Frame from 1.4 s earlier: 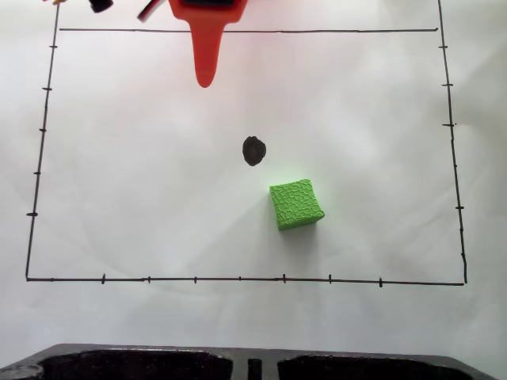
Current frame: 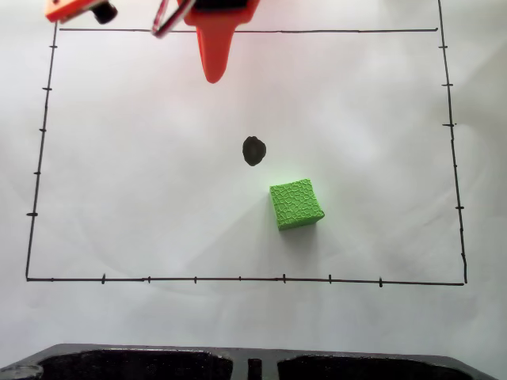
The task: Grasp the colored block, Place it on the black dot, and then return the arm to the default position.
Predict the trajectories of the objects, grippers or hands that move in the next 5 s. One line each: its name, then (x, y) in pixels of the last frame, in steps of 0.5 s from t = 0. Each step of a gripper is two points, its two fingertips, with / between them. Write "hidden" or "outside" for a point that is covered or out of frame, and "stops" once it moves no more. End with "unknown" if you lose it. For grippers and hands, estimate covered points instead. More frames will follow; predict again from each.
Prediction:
green textured block: (296, 204) (296, 204) (296, 204) (296, 204) (296, 204) (293, 202) (290, 200) (282, 196) (241, 146) (247, 142) (249, 144)
gripper: (216, 91)/(216, 91) (245, 114)/(245, 114) (276, 162)/(276, 162) (287, 176)/(285, 201) (293, 169)/(289, 224) (292, 183)/(290, 237) (301, 184)/(301, 231) (289, 185)/(289, 208) (251, 137)/(250, 160) (255, 134)/(254, 156) (256, 126)/(256, 175)

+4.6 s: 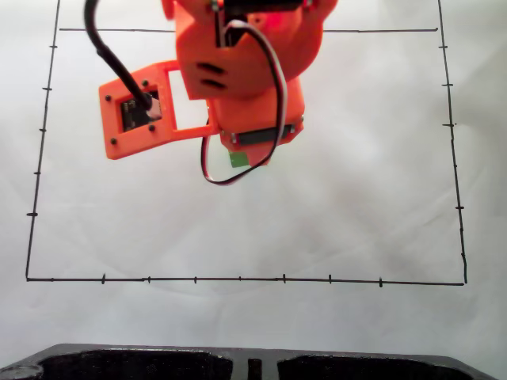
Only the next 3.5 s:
gripper: (257, 132)/(257, 154) (256, 125)/(255, 185) (243, 96)/(249, 174) (199, 50)/(201, 101) (195, 50)/(195, 50) (195, 85)/(195, 85) (198, 90)/(198, 90) (199, 90)/(199, 90)

